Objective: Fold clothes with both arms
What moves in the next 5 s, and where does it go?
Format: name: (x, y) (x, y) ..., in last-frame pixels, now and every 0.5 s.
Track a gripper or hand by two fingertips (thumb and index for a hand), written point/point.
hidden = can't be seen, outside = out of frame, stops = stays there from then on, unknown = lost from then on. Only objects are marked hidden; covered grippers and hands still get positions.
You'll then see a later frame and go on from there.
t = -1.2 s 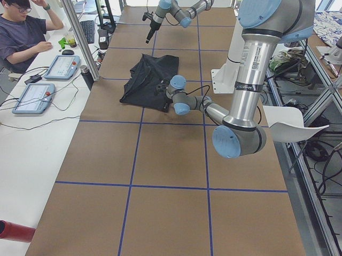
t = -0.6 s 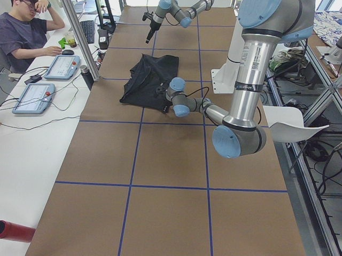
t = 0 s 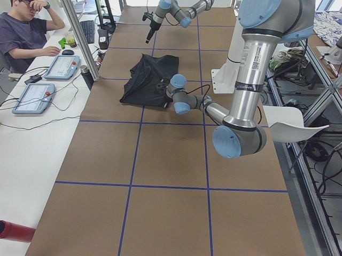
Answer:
black garment: (151, 82) (145, 88) (140, 94) (135, 100) (133, 101) stops
human hand on the right: (33, 8)/(30, 5) (32, 8)/(30, 5) (32, 7)/(30, 5) (32, 7)/(29, 4) (36, 5)/(33, 2) (40, 2)/(36, 0) outside outside outside outside outside
robot's left gripper: (165, 105)/(165, 105) (159, 107)/(160, 107) (129, 123)/(130, 123) (100, 125)/(100, 124) (93, 123)/(103, 117) (100, 126)/(112, 117) stops
robot's right gripper: (147, 43)/(150, 38) (147, 44)/(150, 39) (148, 45)/(151, 40) (149, 47)/(152, 41) (151, 52)/(153, 46) (145, 66)/(149, 61) (142, 77)/(147, 72) (144, 79)/(148, 75) (145, 81)/(148, 77) (147, 82)/(149, 78) (148, 81)/(148, 81)

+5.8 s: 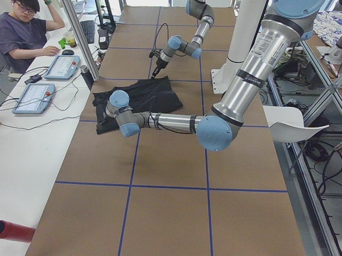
black garment: (135, 103) (143, 98) (151, 94) (156, 91) stops
robot's right gripper: (153, 78)/(153, 78) (170, 71)/(170, 71) (175, 70)/(175, 70) (167, 64)/(169, 61) (157, 75)/(160, 67) (158, 82)/(159, 75) (159, 84)/(160, 79) (160, 85)/(160, 81) (160, 86)/(161, 82) (161, 84)/(161, 84) (158, 81)/(158, 81)

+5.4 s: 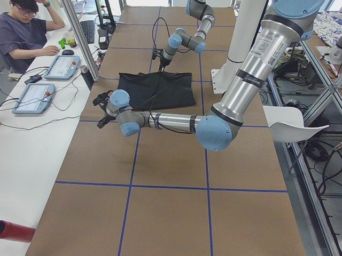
human hand on the left: (56, 47)/(60, 50) (56, 47)/(60, 50) (55, 47)/(60, 50) (55, 47)/(59, 50) (54, 46)/(58, 49) (53, 43)/(56, 46) (52, 42)/(54, 45) (53, 44)/(56, 49) (53, 44)/(57, 48) (53, 44)/(57, 48) (54, 44)/(59, 50)
robot's left gripper: (102, 126)/(113, 116) (102, 125)/(113, 116) (103, 126)/(114, 116) (103, 126)/(114, 116) (103, 126)/(114, 116) (103, 126)/(114, 117) (103, 126)/(114, 116) (103, 126)/(114, 116) (103, 126)/(114, 116) (103, 126)/(114, 116) (105, 119)/(115, 108)
robot's right gripper: (159, 74)/(159, 74) (164, 69)/(164, 69) (164, 69)/(164, 65) (176, 73)/(176, 65) (181, 74)/(181, 69) (181, 72)/(181, 70) (181, 71)/(181, 71) (182, 69)/(182, 69) (188, 69)/(188, 69) (184, 69)/(184, 65) (172, 63)/(173, 55)

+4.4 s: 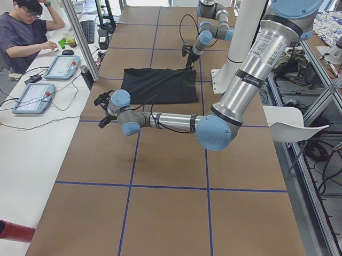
human hand on the left: (53, 44)/(57, 48) (54, 44)/(59, 50) (53, 43)/(57, 47) (51, 45)/(54, 49) (50, 50)/(53, 53) (49, 54)/(52, 57) stops
robot's left gripper: (103, 126)/(114, 116) (104, 121)/(114, 111) (124, 104)/(129, 92) (160, 97)/(161, 85) (186, 95)/(184, 83) (191, 100)/(190, 88) (193, 101)/(192, 90) (193, 101)/(192, 93) (193, 99)/(192, 96) (192, 97)/(192, 97) (192, 96)/(192, 96)
robot's right gripper: (186, 69)/(186, 67) (173, 64)/(174, 56) (172, 59)/(174, 52) (177, 57)/(179, 51) (179, 59)/(181, 54) (180, 59)/(182, 55) (180, 59)/(182, 55) (180, 59)/(182, 55) (180, 60)/(182, 56) (179, 64)/(181, 59) (177, 70)/(179, 64)

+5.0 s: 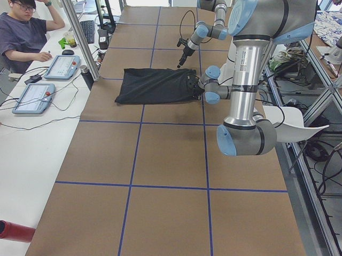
black garment: (158, 86) (158, 86) (159, 86) (160, 84) (161, 83) (167, 79) (172, 75) (167, 75) (163, 75) (159, 75) (158, 77)
robot's left gripper: (192, 96)/(192, 96) (192, 96)/(192, 96) (192, 95)/(192, 95) (192, 95)/(192, 95) (193, 90)/(193, 90) (200, 78)/(200, 78) (200, 69)/(200, 69) (186, 65)/(186, 65) (173, 64)/(173, 64) (156, 66)/(156, 66) (149, 74)/(149, 74)
robot's right gripper: (177, 69)/(179, 64) (177, 73)/(179, 69) (177, 76)/(179, 72) (178, 75)/(178, 74) (181, 70)/(181, 70) (194, 62)/(194, 62) (194, 58)/(194, 58) (185, 55)/(186, 55) (177, 54)/(177, 53) (168, 55)/(168, 54) (160, 58)/(160, 58)

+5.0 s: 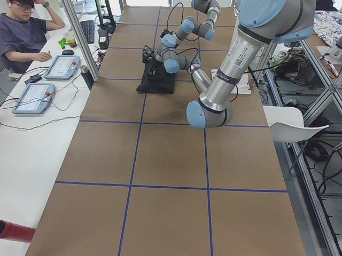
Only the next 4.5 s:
robot's left gripper: (149, 74)/(149, 74) (145, 79)/(145, 78) (143, 81)/(143, 81) (140, 79)/(141, 74) (136, 85)/(141, 75) (135, 89)/(140, 78) (135, 89)/(140, 79) (135, 89)/(140, 78) (135, 88)/(140, 78) (130, 95)/(137, 86)
robot's right gripper: (160, 58)/(160, 57) (152, 60)/(152, 60) (149, 60)/(150, 60) (145, 60)/(147, 57) (151, 65)/(155, 59) (160, 74)/(162, 69) (150, 68)/(150, 68) (135, 63)/(135, 63) (129, 60)/(129, 60) (136, 50)/(137, 44)

